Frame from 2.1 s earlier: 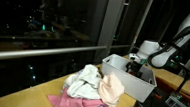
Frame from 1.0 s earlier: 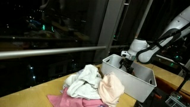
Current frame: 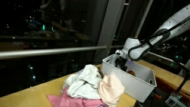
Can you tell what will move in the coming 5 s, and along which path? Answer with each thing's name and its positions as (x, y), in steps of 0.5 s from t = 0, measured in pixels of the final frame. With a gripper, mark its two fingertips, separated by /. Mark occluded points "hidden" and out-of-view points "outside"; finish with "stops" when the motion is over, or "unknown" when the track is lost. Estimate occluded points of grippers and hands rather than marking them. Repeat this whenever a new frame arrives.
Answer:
small white sock: hidden hidden hidden hidden hidden (127, 60) (130, 48) (123, 43) (107, 55) (95, 80) (96, 80)
gripper: (116, 68)/(120, 74) (115, 70)/(120, 76) (115, 71)/(119, 76) (117, 73)/(118, 75) (121, 73)/(121, 73) (129, 60)/(129, 60) (131, 48)/(131, 48) (123, 44)/(123, 44) (108, 40)/(109, 41) (111, 44)/(117, 50) (127, 55)/(134, 62)

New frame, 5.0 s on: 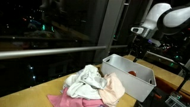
plush carrot with green leaves: (132, 76) (132, 76) (132, 76) (132, 76) (132, 76) (132, 76) (130, 75) (129, 70) (133, 56) (126, 51) (116, 52)
gripper: (127, 55)/(134, 62) (134, 65)/(141, 72) (132, 69)/(138, 76) (130, 72)/(137, 79) (130, 71)/(136, 77) (130, 76)/(134, 80) (130, 75)/(131, 77) (129, 69)/(130, 70) (133, 50)/(135, 52) (130, 45)/(132, 47) (115, 46)/(117, 48)

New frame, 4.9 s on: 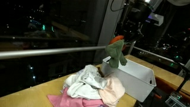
plush carrot with green leaves: (116, 51) (113, 62) (109, 74) (107, 82) stops
peach cloth: (112, 89) (112, 91) (113, 92) stops
gripper: (116, 45)/(119, 47) (113, 49)/(119, 54) (117, 48)/(129, 57) (122, 50)/(135, 59) (118, 53)/(130, 62) (104, 57)/(114, 65) (101, 67)/(110, 75) (94, 68)/(103, 76) (91, 70)/(98, 77) (90, 75)/(97, 83) (92, 75)/(98, 81)

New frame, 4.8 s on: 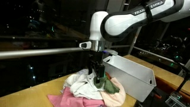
small white sock: (94, 80) (96, 78) (97, 77) (105, 66) (118, 42) (135, 25) (150, 11) (149, 13) (141, 30) hidden hidden
plush carrot with green leaves: (107, 83) (108, 81) (108, 80) (112, 72) (122, 51) (140, 35) (155, 21) (152, 26) (145, 43) hidden hidden
white towel: (84, 86) (85, 84) (85, 83) (88, 78) (98, 66) (120, 47) (139, 32) (131, 38) (131, 49) hidden hidden
gripper: (91, 75)/(98, 82) (94, 75)/(98, 79) (97, 76)/(98, 77) (105, 64)/(106, 64) (119, 38)/(120, 39) (140, 20)/(141, 20) (153, 5)/(154, 5) (150, 10)/(151, 10) (148, 19)/(150, 19) (146, 21)/(154, 20) (136, 28)/(147, 31)

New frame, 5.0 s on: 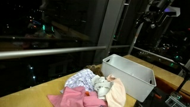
peach cloth: (115, 92) (115, 92) (115, 92) (115, 92) (115, 92) (115, 93) (115, 93) (115, 84) (115, 72) (119, 59) (130, 46)
light grey cloth: (102, 86) (102, 86) (102, 86) (102, 86) (102, 87) (101, 89) (100, 89) (102, 79) (106, 65) (113, 50) (127, 31)
gripper: (136, 28)/(147, 31) (125, 44)/(135, 51) (117, 61)/(126, 70) (110, 69)/(120, 78) (102, 73)/(111, 83) (98, 85)/(108, 96) (98, 92)/(104, 98) (102, 86)/(104, 88) (110, 63)/(111, 65) (122, 31)/(123, 32) (139, 8)/(140, 9)

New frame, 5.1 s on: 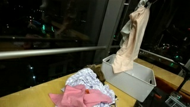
peach cloth: (132, 42) (137, 44) (136, 46) (135, 48) (134, 51) (137, 55) (137, 62) (132, 74) stops
light grey cloth: (131, 26) (133, 31) (132, 35) (131, 39) (130, 43) (132, 49) (130, 56) (119, 66) (118, 67) stops
gripper: (143, 8)/(144, 8) (143, 15)/(144, 16) (138, 20)/(139, 21) (136, 22)/(138, 22) (140, 27)/(141, 28) (141, 35)/(143, 35) (143, 39)/(145, 40) (141, 37)/(147, 38) (130, 36)/(139, 40) (114, 46)/(123, 53) (98, 71)/(103, 82)

